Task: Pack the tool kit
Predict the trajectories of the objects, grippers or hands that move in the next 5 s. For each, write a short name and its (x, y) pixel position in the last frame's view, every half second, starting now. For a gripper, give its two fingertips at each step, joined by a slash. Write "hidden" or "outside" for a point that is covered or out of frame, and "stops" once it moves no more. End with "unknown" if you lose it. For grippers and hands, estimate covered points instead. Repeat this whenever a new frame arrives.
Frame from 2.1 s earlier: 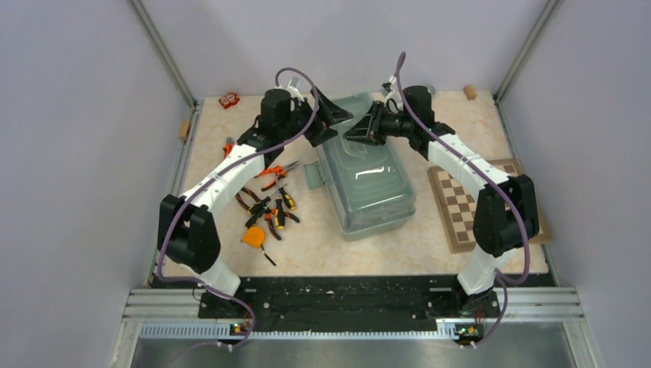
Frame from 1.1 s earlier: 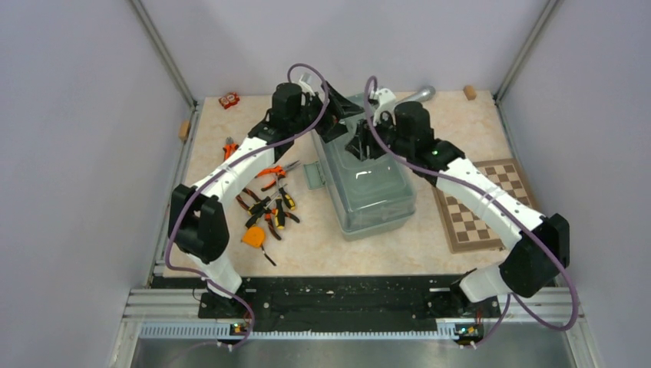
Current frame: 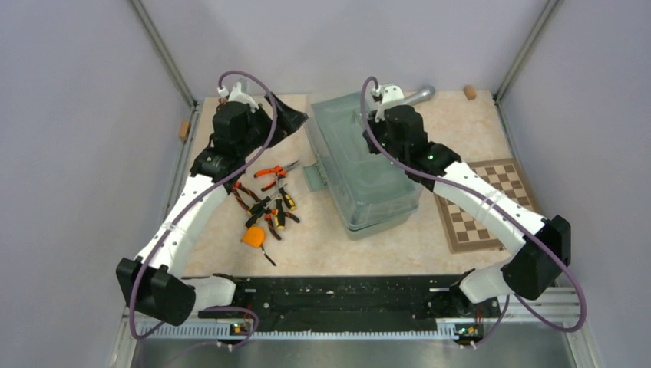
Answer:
green toolbox with clear lid: (363, 166) (368, 160) (373, 155) (373, 155) (373, 155) (371, 152) (367, 146) stops
robot's left gripper: (285, 129)/(305, 116) (285, 178)/(304, 164) (292, 185)/(312, 171) (298, 157)/(318, 143) (302, 157)/(316, 148) (311, 149)/(312, 149) (293, 139)/(294, 138) (293, 136)/(294, 135) (291, 134)/(292, 134) (271, 116)/(289, 107) (234, 143)/(257, 133)
robot's right gripper: (367, 131)/(368, 131) (396, 115)/(397, 115) (408, 114)/(409, 114) (404, 115)/(405, 116) (403, 116)/(404, 116) (413, 113)/(414, 114) (430, 121)/(431, 121) (441, 123)/(445, 126) (473, 113)/(489, 121) (462, 126)/(482, 133) (450, 139)/(471, 144)

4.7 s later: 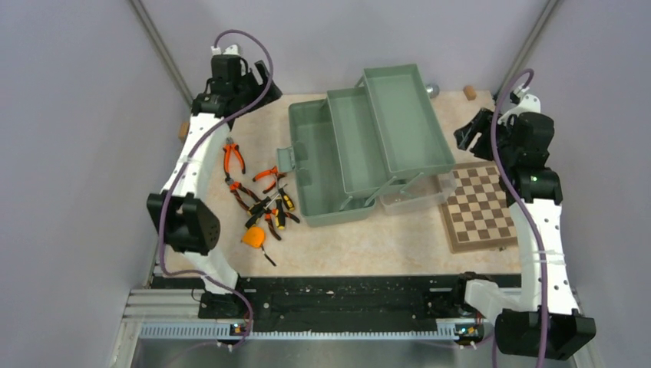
black and yellow screwdriver: (280, 208) (280, 208) (280, 208) (280, 208) (279, 207) (277, 204) (267, 183) (293, 150) (350, 118) (394, 104) (401, 112)
robot's left gripper: (256, 104)/(279, 93) (228, 180)/(250, 170) (264, 208)/(282, 201) (276, 220)/(289, 214) (275, 216)/(282, 213) (276, 213)/(283, 209) (268, 205)/(274, 201) (291, 168)/(297, 164) (351, 137)/(356, 133) (396, 119)/(401, 114) (398, 122)/(405, 117)
robot's right gripper: (457, 131)/(478, 137) (449, 143)/(470, 147) (449, 143)/(470, 147) (453, 146)/(474, 151) (457, 145)/(479, 151) (462, 145)/(485, 151) (463, 144)/(486, 151) (457, 144)/(479, 150) (440, 132)/(455, 137) (433, 135)/(446, 141) (434, 136)/(448, 142)

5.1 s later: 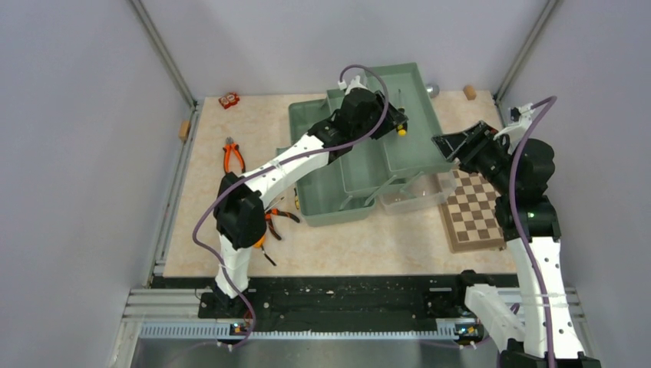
black and yellow screwdriver: (401, 115) (425, 121) stops
black and yellow screwdriver: hidden (265, 200) (265, 200) (265, 200) (265, 200) (263, 200) (262, 198) (260, 196) (259, 181) (286, 137) (344, 103)
robot's left gripper: (396, 124)/(406, 118) (383, 121)/(406, 111) (272, 129)/(299, 120) (235, 191)/(260, 186) (249, 206)/(267, 204) (250, 202)/(267, 199) (255, 204)/(268, 202) (262, 201)/(265, 200) (258, 191)/(262, 189) (284, 140)/(287, 138) (350, 102)/(353, 100)
robot's right gripper: (435, 136)/(449, 142) (437, 138)/(453, 144) (440, 140)/(457, 146) (440, 141)/(457, 146) (440, 141)/(457, 147) (441, 143)/(459, 148) stops

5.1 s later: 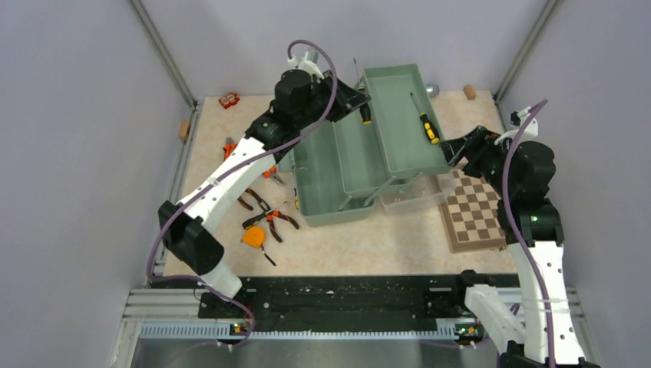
black and yellow screwdriver: (362, 96) (387, 105) (402, 112) (410, 118) (417, 124) stops
black and yellow screwdriver: (261, 216) (261, 216) (261, 216) (261, 216) (261, 216) (261, 216) (261, 216) (261, 216) (263, 217) (267, 220) (260, 202)
robot's left gripper: (365, 99)/(368, 97) (398, 100)/(401, 98) (392, 117)/(407, 108) (361, 110)/(383, 106) (262, 156)/(289, 156) (241, 212)/(261, 209) (247, 217)/(266, 213) (259, 214)/(276, 211) (273, 206)/(285, 207) (277, 206)/(277, 206) (266, 185)/(266, 185)

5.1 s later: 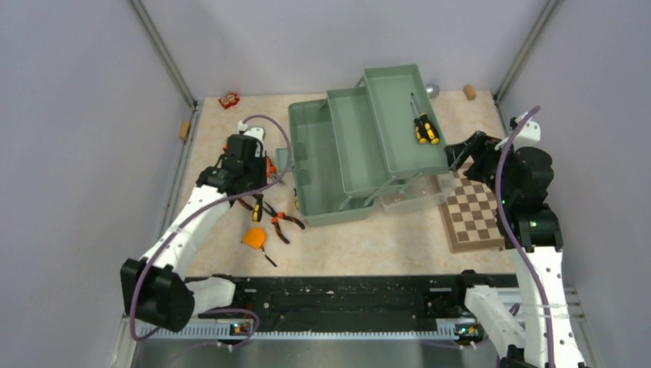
black and yellow screwdriver: (258, 199) (293, 151) (366, 113) (403, 127) (409, 136) stops
robot's left gripper: (264, 180)/(264, 180) (291, 126)/(291, 126) (364, 87)/(364, 87) (398, 101)/(399, 100) (383, 103)/(400, 94) (279, 112)/(297, 103) (266, 195)/(278, 188) (281, 197)/(290, 189) (290, 200)/(299, 193) (289, 201)/(293, 197) (274, 207)/(283, 201)

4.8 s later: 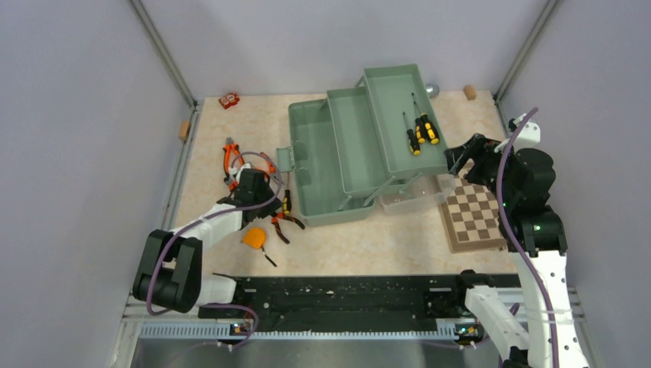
black and yellow screwdriver: (287, 195) (288, 196) (290, 196) (289, 196) (282, 190) (265, 187) (280, 164) (351, 112) (384, 126) (403, 133) (404, 133)
robot's left gripper: (275, 208)/(281, 203) (274, 195)/(284, 190) (283, 202)/(293, 198) (284, 202)/(291, 200) (281, 197)/(287, 195) (256, 200)/(262, 197) (269, 168)/(274, 164) (351, 122)/(356, 119) (393, 127)/(399, 123) (379, 127)/(395, 120) (279, 153)/(301, 141)

